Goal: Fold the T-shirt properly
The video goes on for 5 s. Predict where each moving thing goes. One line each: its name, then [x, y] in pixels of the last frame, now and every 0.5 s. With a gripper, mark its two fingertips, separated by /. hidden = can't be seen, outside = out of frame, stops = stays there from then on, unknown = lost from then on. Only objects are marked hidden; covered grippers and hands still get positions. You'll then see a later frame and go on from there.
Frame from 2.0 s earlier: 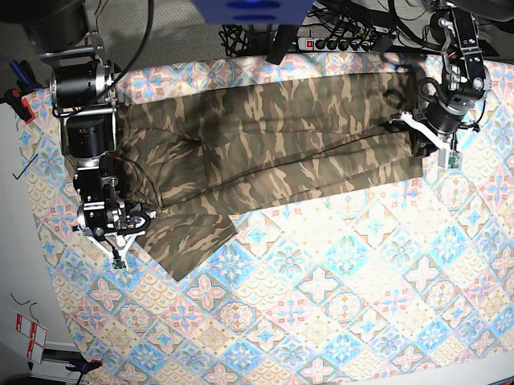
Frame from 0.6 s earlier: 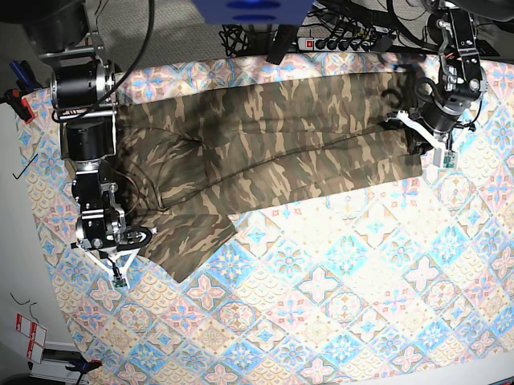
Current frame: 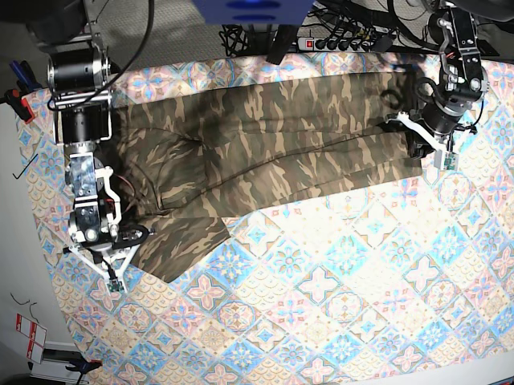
camouflage T-shirt: [239, 155] [238, 153] [238, 150] [239, 149] [239, 146] stops
robot's left gripper: [412, 147]/[410, 147] [419, 149]/[417, 148] [422, 152]/[420, 151] [427, 152]/[426, 152] [426, 149]/[424, 148] [430, 151]/[428, 151] [421, 146]/[420, 146] [425, 142]/[423, 141] [425, 136]/[423, 135] [416, 127]/[414, 126] [418, 122]/[417, 122]
robot's right gripper: [116, 243]/[116, 243] [106, 224]/[106, 224] [96, 215]/[95, 215] [97, 199]/[96, 199] [86, 175]/[85, 175] [94, 160]/[93, 160] [103, 150]/[103, 150] [105, 146]/[104, 146] [99, 144]/[99, 144] [101, 144]/[94, 144] [86, 172]/[58, 165]

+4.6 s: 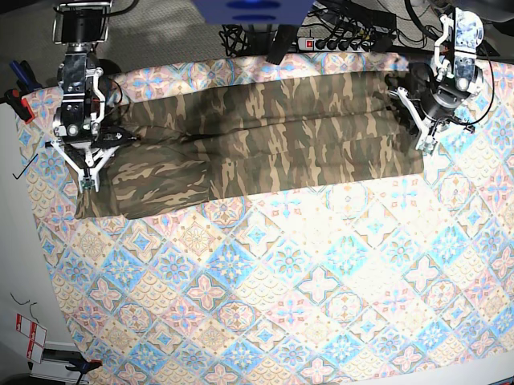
robot's left gripper: [417, 127]/[415, 126] [418, 122]/[417, 121] [419, 123]/[417, 122] [418, 123]/[416, 122] [415, 122]/[414, 121] [413, 121]/[412, 120] [414, 121]/[412, 120] [425, 126]/[402, 115] [427, 134]/[396, 128] [424, 114]/[396, 112] [437, 117]/[410, 118]
robot's right gripper: [102, 144]/[90, 144] [82, 181]/[54, 174] [92, 187]/[91, 187] [95, 187]/[94, 187] [91, 190]/[90, 190] [72, 207]/[72, 207] [73, 221]/[72, 220] [73, 219]/[73, 219] [76, 214]/[75, 214] [76, 214]/[76, 213] [77, 206]/[76, 206]

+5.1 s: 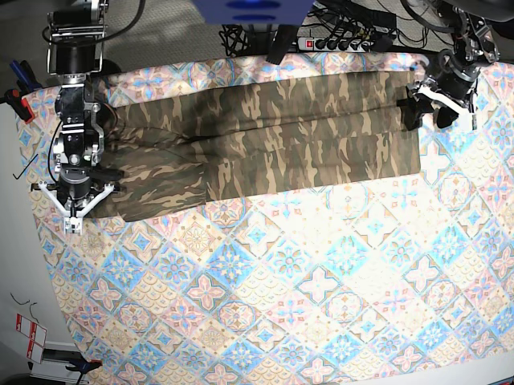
camouflage T-shirt: [237, 144] [237, 144] [237, 144] [266, 142] [263, 143] [251, 145] [240, 147] [235, 147] [231, 148] stops
robot's left gripper: [433, 118]/[405, 119] [415, 118]/[393, 120] [397, 121]/[388, 121] [416, 125]/[414, 126] [436, 139]/[434, 139] [389, 135]/[386, 134] [332, 141]/[329, 140] [289, 165]/[287, 164] [268, 150]/[265, 149] [254, 147]/[251, 146] [255, 159]/[250, 156]
robot's right gripper: [77, 206]/[76, 206] [77, 206]/[77, 206] [77, 206]/[76, 206] [76, 206]/[76, 206] [97, 205]/[97, 205] [96, 205]/[96, 205] [95, 205]/[95, 205] [95, 205]/[95, 205] [90, 205]/[90, 205] stops

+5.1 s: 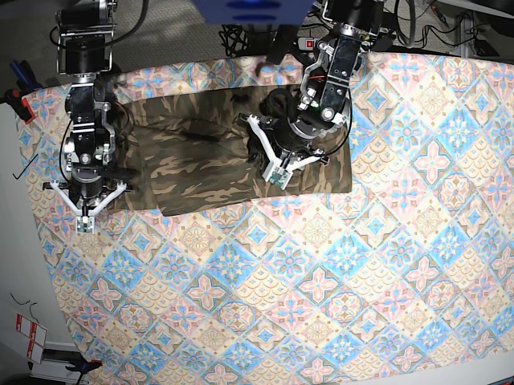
robot's left gripper: [258, 160]/[245, 154] [238, 152]/[217, 128] [255, 170]/[235, 151] [315, 133]/[314, 133] [322, 110]/[322, 110] [355, 153]/[355, 152] [387, 138]/[387, 138] [386, 138]/[386, 138] [386, 136]/[386, 136] [385, 132]/[385, 132] [389, 132]/[388, 132]
robot's right gripper: [90, 205]/[90, 205] [91, 205]/[90, 205] [90, 206]/[90, 206] [91, 205]/[90, 205] [92, 199]/[92, 199] [111, 223]/[105, 222] [110, 201]/[101, 192] [112, 171]/[104, 159] [109, 168]/[102, 150] [125, 160]/[115, 144] [138, 160]/[127, 148]

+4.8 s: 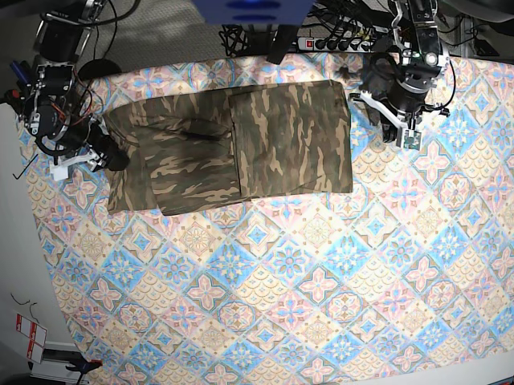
camouflage T-shirt: [227, 148] [229, 148] [215, 149] [191, 151] [184, 150] [201, 149] [216, 149] [230, 146] [239, 143] stops
robot's left gripper: [386, 131]/[385, 131] [388, 132]/[388, 132] [386, 125]/[386, 124] [386, 125]/[386, 125] [385, 125]/[384, 125] [386, 126]/[386, 126] [392, 127]/[392, 127] [406, 123]/[406, 123] [400, 126]/[400, 126] [333, 141]/[333, 141] [307, 127]/[307, 126]
robot's right gripper: [130, 159]/[120, 145] [144, 174]/[133, 163] [141, 156]/[140, 154] [116, 157]/[115, 156] [105, 160]/[104, 159] [144, 159]/[142, 158] [181, 155]/[179, 154] [213, 146]/[211, 145] [212, 151]/[210, 150] [196, 160]/[194, 159] [206, 155]/[204, 154]

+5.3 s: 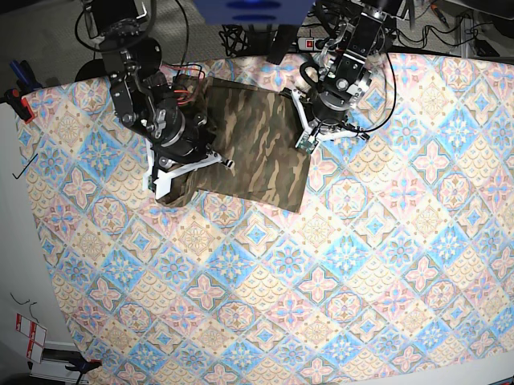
camouflage T-shirt: [239, 142] [225, 140] [234, 136] [244, 131] [247, 129] [248, 129] [253, 127] [265, 127] [265, 126] [266, 125] [269, 124]
robot's left gripper: [294, 120]/[294, 120] [274, 101]/[274, 101] [280, 98]/[280, 97] [313, 114]/[313, 114] [360, 131]/[360, 130] [407, 141]/[407, 141] [434, 163]/[433, 163] [446, 164]/[446, 164] [414, 147]/[414, 147] [362, 109]/[362, 109] [322, 115]/[322, 115]
robot's right gripper: [213, 153]/[211, 151] [203, 158]/[201, 157] [229, 144]/[227, 143] [243, 137]/[241, 137] [243, 142]/[241, 141] [243, 142]/[241, 141] [248, 141]/[246, 140] [262, 142]/[260, 142] [264, 128]/[262, 128] [261, 119]/[259, 119] [265, 130]/[262, 130]

